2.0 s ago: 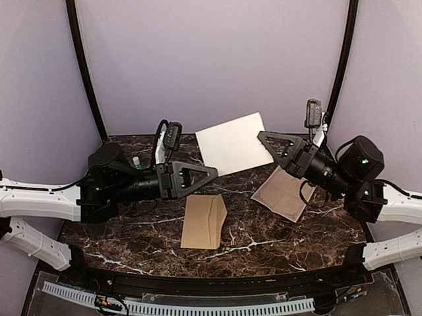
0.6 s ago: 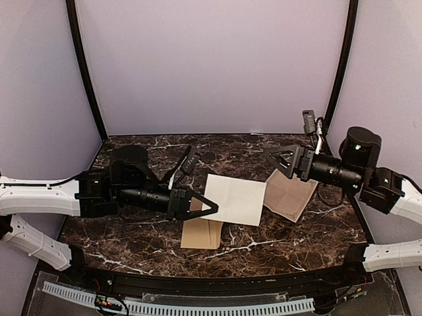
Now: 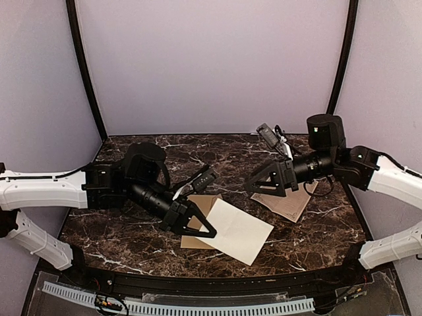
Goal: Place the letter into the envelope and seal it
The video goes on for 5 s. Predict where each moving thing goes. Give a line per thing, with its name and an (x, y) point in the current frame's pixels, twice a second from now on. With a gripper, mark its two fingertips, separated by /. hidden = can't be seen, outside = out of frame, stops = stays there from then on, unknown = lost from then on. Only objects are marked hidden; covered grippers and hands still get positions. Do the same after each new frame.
white folded letter: (235, 232) (237, 235) (237, 234) (236, 228) (238, 214) (238, 207) (229, 205) (223, 210) (223, 214) (224, 217) (224, 219)
robot's left gripper: (215, 235)/(215, 235) (215, 237)/(215, 238) (215, 235)/(215, 235) (215, 234)/(215, 234) (204, 208)/(216, 215) (178, 202)/(196, 199) (179, 206)/(192, 202) (180, 212)/(192, 209) (180, 217)/(192, 215) (183, 218)/(192, 216) (185, 218)/(193, 216)
robot's right gripper: (246, 187)/(246, 181) (242, 212)/(236, 207) (240, 223)/(238, 222) (238, 224)/(238, 224) (247, 199)/(247, 199) (248, 196)/(248, 196) (233, 197)/(233, 197) (226, 201)/(226, 201) (226, 207)/(226, 207) (229, 212)/(229, 212) (233, 216)/(233, 216)

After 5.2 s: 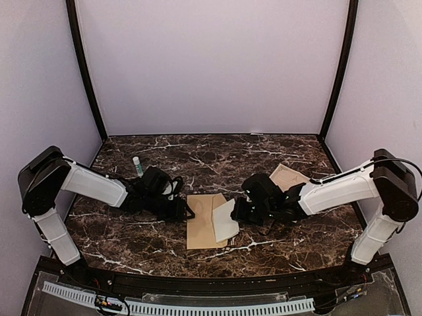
brown envelope: (208, 221) (209, 221) (211, 221) (213, 220) (214, 221) stops
robot's left gripper: (186, 218)/(194, 216) (188, 217)/(195, 216) (190, 218)/(196, 217) (192, 219)/(198, 218) (185, 218)/(196, 215) (185, 220)/(196, 217) (190, 223)/(199, 221) (194, 223)/(202, 221) (196, 223)/(203, 221) (196, 223)/(203, 221) (193, 219)/(200, 218)
robot's right gripper: (233, 214)/(233, 214) (231, 215)/(231, 215) (225, 215)/(225, 215) (220, 216)/(220, 216) (221, 211)/(227, 212) (224, 211)/(234, 212) (223, 216)/(232, 216) (222, 217)/(229, 217) (217, 217)/(224, 217) (215, 218)/(225, 218) (218, 215)/(231, 215)

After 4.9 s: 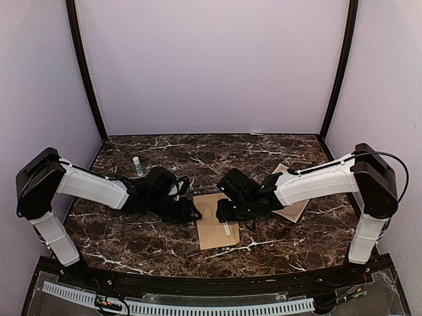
robot's left gripper: (193, 219)/(201, 217) (193, 222)/(200, 221) (194, 223)/(201, 222) (196, 223)/(202, 221) (195, 221)/(202, 220) (165, 191)/(181, 187) (152, 196)/(167, 191) (151, 194)/(166, 188) (153, 196)/(168, 190) stops
robot's right gripper: (218, 215)/(231, 214) (216, 219)/(230, 218) (213, 219)/(227, 218) (209, 219)/(223, 218) (209, 219)/(223, 217) (234, 189)/(255, 190) (286, 199)/(303, 205) (295, 204)/(306, 213) (294, 208)/(302, 216) (294, 208)/(299, 215) (294, 210)/(297, 214)

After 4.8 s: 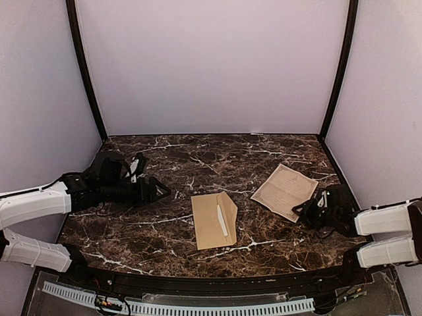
creased sheet with decorative border: (284, 193) (286, 192) (286, 190) (304, 203) (322, 217) (324, 218) (324, 218) (318, 217) (301, 220) (293, 222) (290, 223)
robot's left gripper: (155, 198)/(170, 192) (155, 198)/(170, 192) (155, 197)/(169, 190) (160, 182)/(171, 175) (158, 174)/(166, 172) (158, 188)/(167, 185) (158, 191)/(167, 187) stops
robot's right gripper: (294, 209)/(298, 214) (296, 213)/(296, 213) (298, 197)/(298, 197) (278, 161)/(278, 161) (258, 169)/(258, 169) (290, 191)/(309, 196) (301, 208)/(322, 216) (295, 211)/(312, 220) (278, 215)/(294, 223) (261, 217)/(278, 225) (286, 193)/(306, 205)

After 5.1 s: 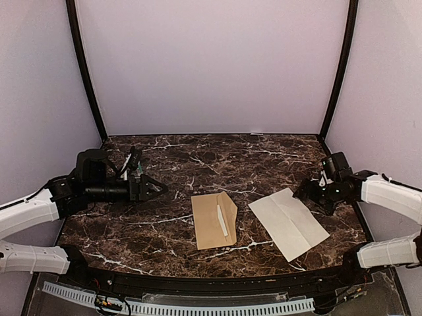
creased sheet with decorative border: (289, 223) (287, 223) (277, 224) (275, 225) (274, 225) (268, 222) (268, 223) (268, 222) (265, 221) (262, 220) (262, 219)
robot's right gripper: (294, 195)/(314, 208) (290, 208)/(309, 219) (275, 216)/(295, 224) (279, 234)/(302, 237) (281, 243)/(301, 242) (278, 241)/(292, 241) (287, 233)/(307, 236) (294, 237)/(308, 240) (296, 238)/(302, 240) (298, 240)/(298, 240) (294, 228)/(294, 228)

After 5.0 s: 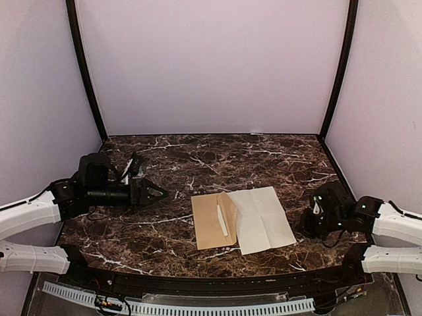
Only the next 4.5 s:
creased sheet with decorative border: (262, 219) (262, 219) (262, 219) (262, 219) (260, 219) (259, 219) (259, 218) (260, 213) (268, 195) (275, 180)
robot's left gripper: (157, 199)/(167, 193) (176, 203)/(187, 200) (221, 225)/(235, 225) (240, 239)/(253, 239) (241, 245)/(252, 246) (241, 245)/(252, 247) (242, 246)/(252, 247) (242, 245)/(253, 247) (236, 194)/(252, 197) (232, 182)/(249, 191)
robot's right gripper: (294, 228)/(294, 228) (291, 228)/(301, 232) (290, 236)/(302, 240) (287, 234)/(297, 238) (283, 233)/(293, 238) (283, 234)/(290, 239) (282, 236)/(287, 240) (286, 236)/(286, 236) (288, 192)/(288, 192) (278, 166)/(278, 166)

